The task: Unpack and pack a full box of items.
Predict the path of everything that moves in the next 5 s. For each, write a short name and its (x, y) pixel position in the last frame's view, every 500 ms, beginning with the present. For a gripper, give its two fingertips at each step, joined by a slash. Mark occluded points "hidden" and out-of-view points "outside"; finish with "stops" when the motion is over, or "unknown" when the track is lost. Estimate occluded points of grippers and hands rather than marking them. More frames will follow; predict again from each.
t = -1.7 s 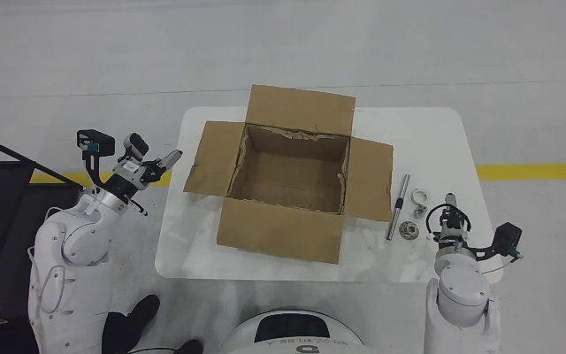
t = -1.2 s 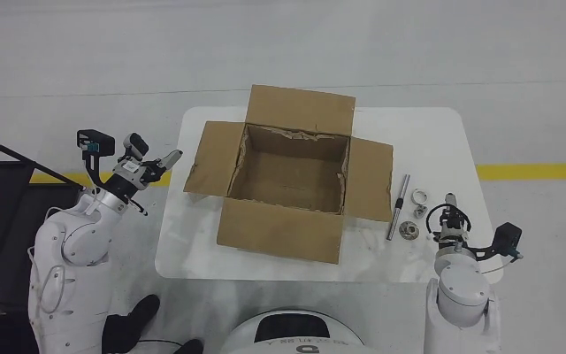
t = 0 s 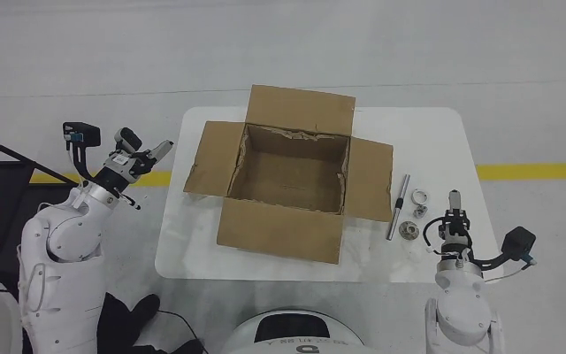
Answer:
round metal flange: (409, 230) hidden hidden hidden (409, 230) (409, 230) (409, 230) (412, 228) (422, 222) (404, 196) (312, 174)
robot's right gripper: (455, 189)/(453, 224) (429, 189)/(449, 224) (418, 194)/(457, 226) (399, 207)/(446, 230) (403, 207)/(451, 229) (399, 218)/(445, 230) (402, 220)/(423, 224) (411, 222)/(418, 223) (423, 220)/(429, 222) (421, 182)/(427, 184) (294, 166)/(301, 164)

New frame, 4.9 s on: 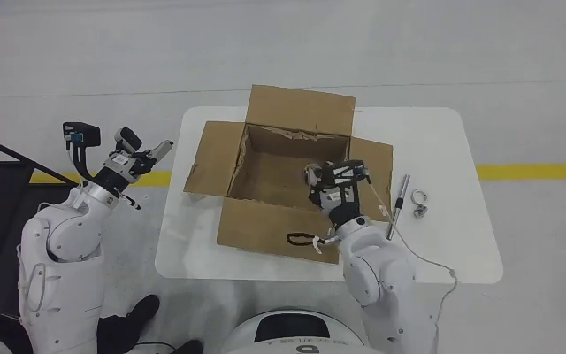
round metal flange: (312, 174) hidden hidden (289, 179) stops
small metal pipe fitting: (420, 212) (420, 212) (420, 212) (420, 212) (420, 212) (420, 212) (420, 212) (420, 212) (407, 205) (386, 193) (365, 182)
robot's right gripper: (311, 168)/(319, 166) (285, 165)/(292, 163) (274, 164)/(301, 158) (317, 155)/(375, 157) (424, 176)/(465, 201) (414, 196)/(455, 222) (414, 202)/(436, 213) (420, 209)/(423, 211) (440, 206)/(442, 207) (422, 198)/(424, 199) (378, 188)/(380, 187)

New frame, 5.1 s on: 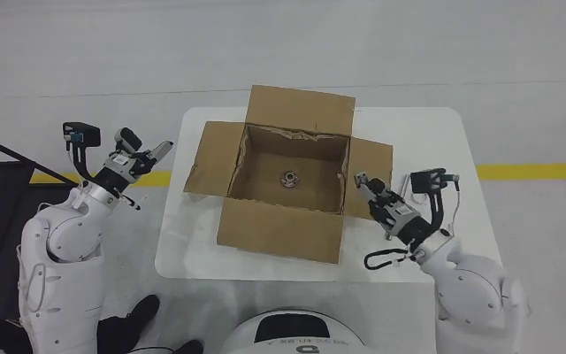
small metal pipe fitting: (361, 180) hidden hidden hidden hidden (328, 187) stops
silver metal ring: (419, 196) (419, 196) (419, 196) (419, 196) hidden hidden hidden (419, 196) hidden hidden (442, 177)
robot's right gripper: (360, 185)/(363, 184) (303, 179)/(304, 179) (308, 166)/(308, 166) (306, 165)/(325, 167) (326, 158)/(354, 164) (393, 166)/(424, 190) (414, 178)/(448, 216) (421, 189)/(437, 204) (421, 192)/(432, 203) (439, 198)/(439, 199) (447, 179)/(447, 179)

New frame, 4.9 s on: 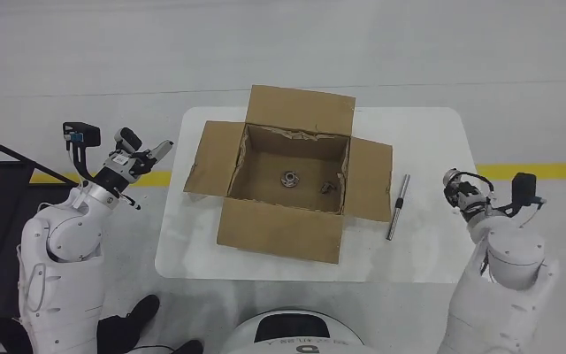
silver metal ring: (452, 178) (401, 173) (351, 169) (309, 165) hidden hidden hidden (330, 169) stops
robot's right gripper: (454, 180)/(454, 181) (446, 179)/(446, 180) (384, 155)/(384, 155) (316, 164)/(317, 164) (316, 160)/(316, 160) (321, 153)/(329, 155) (304, 146)/(324, 151) (354, 135)/(376, 146) (355, 136)/(403, 161) (393, 175)/(439, 194) (385, 192)/(424, 201)

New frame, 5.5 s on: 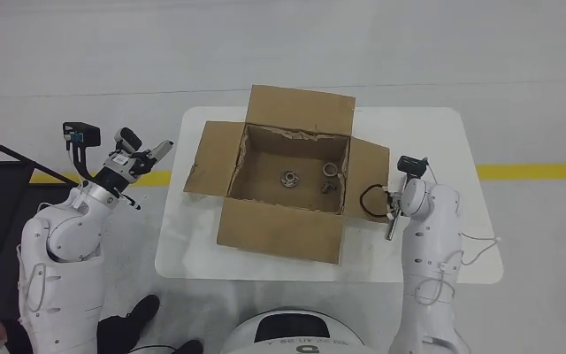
metal rod with black band: (399, 207) (398, 207) (408, 199) (424, 186) (437, 173) (433, 160) (363, 165) (306, 165) (302, 166) (305, 175) (306, 180)
robot's right gripper: (386, 199)/(406, 205) (393, 198)/(407, 203) (396, 202)/(399, 203) (420, 190)/(422, 192) (442, 164)/(443, 167) (446, 160)/(446, 163) (353, 155)/(355, 157) (298, 152)/(300, 153) (304, 159)/(307, 161) (302, 173)/(305, 175) (300, 177)/(309, 182)

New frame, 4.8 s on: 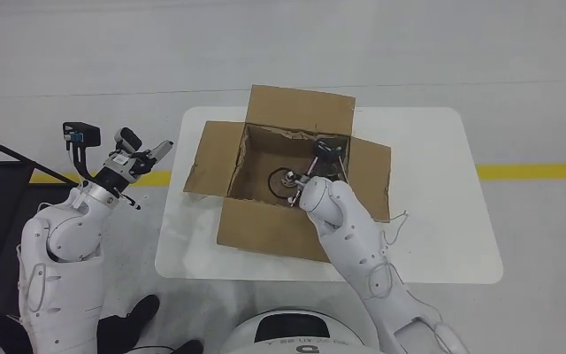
brown cardboard box: (288, 173) (288, 173) (288, 173) (288, 173) (286, 173) (282, 171) (275, 171) stops
robot's left gripper: (131, 133)/(172, 145) (131, 133)/(172, 145) (131, 133)/(172, 145) (131, 133)/(172, 145) (131, 133)/(172, 145) (131, 133)/(172, 145) (131, 133)/(172, 145) (127, 135)/(169, 145) (138, 163)/(182, 180) (159, 156)/(199, 180) (155, 123)/(202, 151)
robot's right gripper: (302, 178)/(305, 179) (284, 167)/(318, 184) (338, 152)/(367, 176) (381, 140)/(396, 178) (375, 150)/(385, 190) (378, 131)/(365, 177) (354, 129)/(346, 178) (291, 147)/(316, 184) (286, 146)/(313, 182) (293, 143)/(320, 179) (304, 142)/(331, 178)

